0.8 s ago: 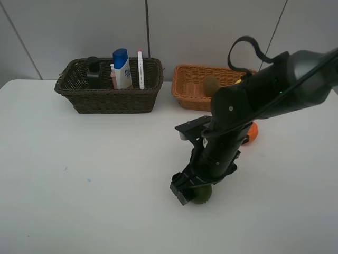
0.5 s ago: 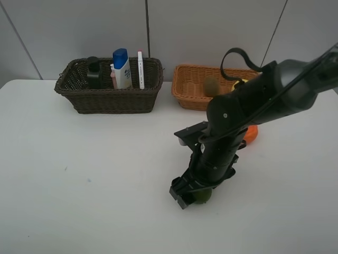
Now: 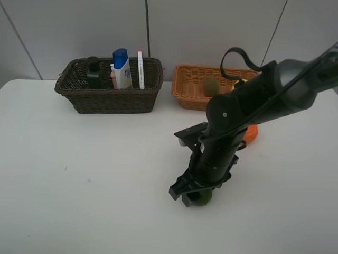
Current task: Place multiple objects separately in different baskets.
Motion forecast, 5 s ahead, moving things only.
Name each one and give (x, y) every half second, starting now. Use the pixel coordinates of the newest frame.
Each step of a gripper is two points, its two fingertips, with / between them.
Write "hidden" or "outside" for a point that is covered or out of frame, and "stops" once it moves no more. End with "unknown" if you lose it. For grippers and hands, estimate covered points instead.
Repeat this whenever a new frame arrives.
green lime: (202, 195) (211, 155) (221, 114) (227, 92) stops
orange fruit: (243, 131) (243, 131) (243, 131) (243, 131) (243, 131) (243, 131) (243, 131) (236, 125) (217, 111) (199, 97) (190, 90)
black robot gripper: (188, 206)/(211, 190) (198, 159)/(222, 150) (209, 112)/(233, 109) (217, 81)/(244, 80) (226, 101)/(257, 102) (231, 121)/(263, 122) (229, 129)/(260, 127) (220, 129)/(250, 126) (203, 113)/(232, 110) (185, 97)/(213, 93) (179, 82)/(206, 78)

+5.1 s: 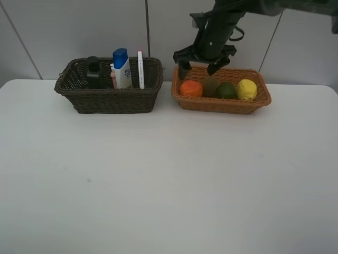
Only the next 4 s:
black robot gripper: (182, 79)/(210, 74) (269, 81)/(305, 83) (321, 132)/(337, 134) outside outside outside outside outside outside

